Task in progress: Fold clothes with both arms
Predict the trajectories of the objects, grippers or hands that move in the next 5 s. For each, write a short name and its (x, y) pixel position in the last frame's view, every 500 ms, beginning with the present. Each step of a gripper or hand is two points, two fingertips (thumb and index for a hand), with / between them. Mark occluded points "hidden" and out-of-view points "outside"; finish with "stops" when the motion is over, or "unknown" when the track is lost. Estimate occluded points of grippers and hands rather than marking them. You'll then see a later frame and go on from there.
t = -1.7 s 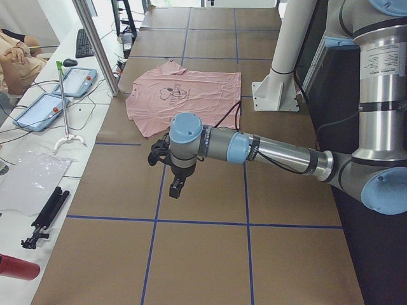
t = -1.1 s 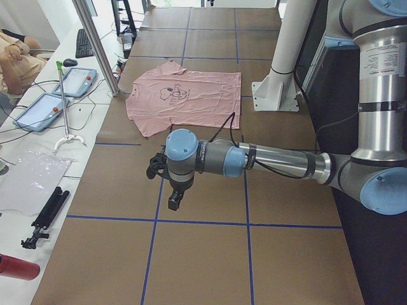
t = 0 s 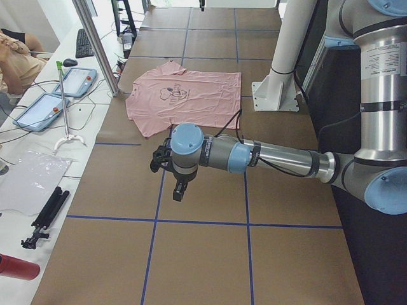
seated person's hand: (13, 42)/(18, 46) (11, 40)/(17, 44) (11, 38)/(17, 43) (14, 38)/(21, 43) (15, 38)/(23, 44) (15, 39)/(22, 45) (15, 39)/(23, 45) (16, 38)/(23, 44) (12, 35)/(20, 40) (10, 33)/(17, 38) (12, 35)/(19, 41)
robot's left gripper: (180, 198)/(188, 176) (183, 189)/(191, 168) (183, 188)/(191, 167) (184, 186)/(192, 165) (184, 186)/(192, 165) (184, 186)/(192, 165) (184, 186)/(192, 165) (184, 185)/(192, 164) (184, 184)/(192, 163) (173, 170)/(182, 151) (154, 144)/(161, 128)
robot's right gripper: (203, 13)/(202, 10) (186, 30)/(187, 25) (174, 56)/(177, 51) (168, 62)/(173, 58) (168, 63)/(173, 59) (170, 64)/(172, 61) (168, 64)/(168, 63) (165, 70)/(165, 70) (167, 78)/(168, 77) (166, 79)/(169, 73) (175, 68)/(178, 62)

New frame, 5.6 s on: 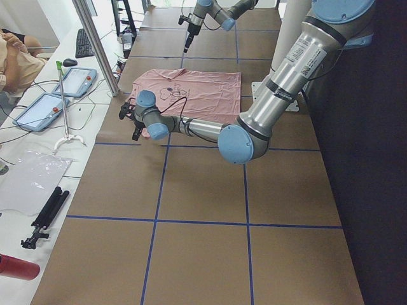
seated person's hand: (15, 38)/(22, 44) (16, 40)/(23, 46) (17, 42)/(25, 48) (18, 42)/(26, 49) (20, 43)/(28, 49) (20, 43)/(28, 49) (20, 42)/(28, 48) (19, 41)/(27, 46) (13, 42)/(19, 42) (8, 42)/(12, 38) (6, 42)/(10, 37)
robot's left gripper: (137, 139)/(143, 126) (141, 140)/(146, 130) (143, 141)/(146, 135) (144, 132)/(144, 132) (151, 114)/(151, 114) (148, 111)/(148, 111) (149, 109)/(149, 109) (153, 105)/(153, 102) (169, 96)/(169, 89) (185, 96)/(185, 88) (192, 99)/(191, 90)
robot's right gripper: (185, 54)/(187, 49) (186, 53)/(188, 48) (186, 53)/(188, 48) (186, 53)/(188, 48) (186, 54)/(188, 49) (186, 55)/(188, 50) (186, 55)/(189, 50) (186, 56)/(189, 51) (196, 61)/(201, 58) (224, 72)/(230, 68) (236, 74)/(241, 70)

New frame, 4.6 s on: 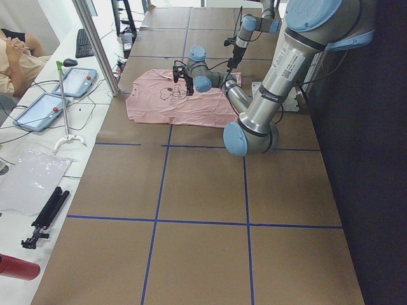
seated person's hand: (6, 42)/(11, 37) (5, 42)/(10, 36) (5, 43)/(9, 35) (8, 44)/(13, 36) (30, 49)/(35, 45) (52, 55)/(58, 54) (71, 59)/(77, 62) stops
robot's left gripper: (188, 96)/(187, 87) (193, 99)/(192, 91) (194, 98)/(193, 89) (194, 98)/(193, 90) (195, 98)/(193, 89) (196, 99)/(195, 90) (204, 103)/(202, 94) (223, 119)/(220, 110) (233, 127)/(230, 119) (238, 129)/(235, 121) (241, 130)/(238, 123)
robot's right gripper: (228, 73)/(234, 69) (237, 74)/(242, 70) (238, 75)/(243, 72) (239, 76)/(243, 72) (239, 76)/(242, 74) (240, 75)/(240, 74) (239, 71)/(239, 71) (240, 68)/(240, 68) stops

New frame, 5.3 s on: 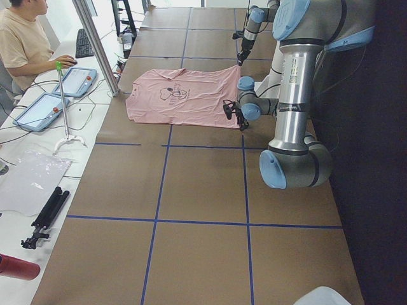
pink T-shirt: (186, 98) (186, 98) (186, 97) (187, 96) (190, 95) (190, 94) (183, 94) (178, 95) (174, 94) (171, 93) (170, 94)
robot's left gripper: (242, 130)/(239, 124) (242, 130)/(240, 126) (241, 125)/(241, 125) (243, 115)/(243, 115) (253, 103)/(253, 103) (246, 101)/(246, 101) (222, 103)/(221, 102) (193, 100)/(193, 100) (185, 94)/(185, 94) (176, 94)/(176, 94) (166, 99)/(166, 99)
robot's right gripper: (240, 67)/(240, 67) (240, 67)/(240, 67) (240, 67)/(240, 67) (242, 65)/(242, 65) (245, 58)/(245, 58) (234, 54)/(234, 54) (210, 60)/(210, 60) (188, 55)/(188, 55) (181, 48)/(181, 48) (170, 48)/(170, 48) (163, 55)/(163, 55)

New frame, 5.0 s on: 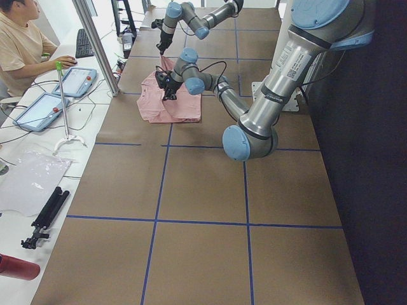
robot's left gripper: (165, 100)/(165, 100) (157, 110)/(157, 110) (154, 112)/(154, 112) (154, 113)/(154, 112) (155, 112)/(154, 109) (158, 109)/(157, 105) (159, 106)/(158, 102) (160, 104)/(159, 101) stops
robot's right gripper: (162, 55)/(162, 55) (159, 63)/(159, 63) (157, 65)/(157, 65) (158, 67)/(158, 67) (159, 67)/(161, 65) (180, 66)/(184, 64) (194, 65)/(199, 63) (196, 69)/(201, 67) (195, 70)/(200, 67) (195, 70)/(200, 67) (197, 69)/(197, 69)

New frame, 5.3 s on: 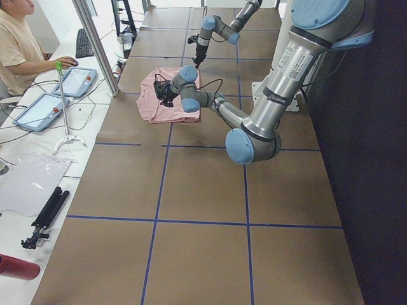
pink T-shirt: (170, 95) (179, 90) (195, 86) (212, 83) (213, 83) (213, 83) (213, 83) (213, 83) (207, 87) (199, 93) (193, 98)
robot's left gripper: (162, 104)/(161, 101) (162, 103)/(161, 99) (164, 102)/(163, 98) (180, 100)/(179, 94) (207, 108)/(204, 102) (214, 111)/(211, 106) (211, 115)/(209, 110) (210, 111)/(210, 111) (201, 110)/(201, 110) (170, 109)/(170, 109) (146, 111)/(146, 111)
robot's right gripper: (197, 69)/(197, 69) (208, 63)/(208, 63) (246, 63)/(246, 63) (254, 65)/(257, 62) (229, 57)/(236, 54) (221, 59)/(228, 56) stops

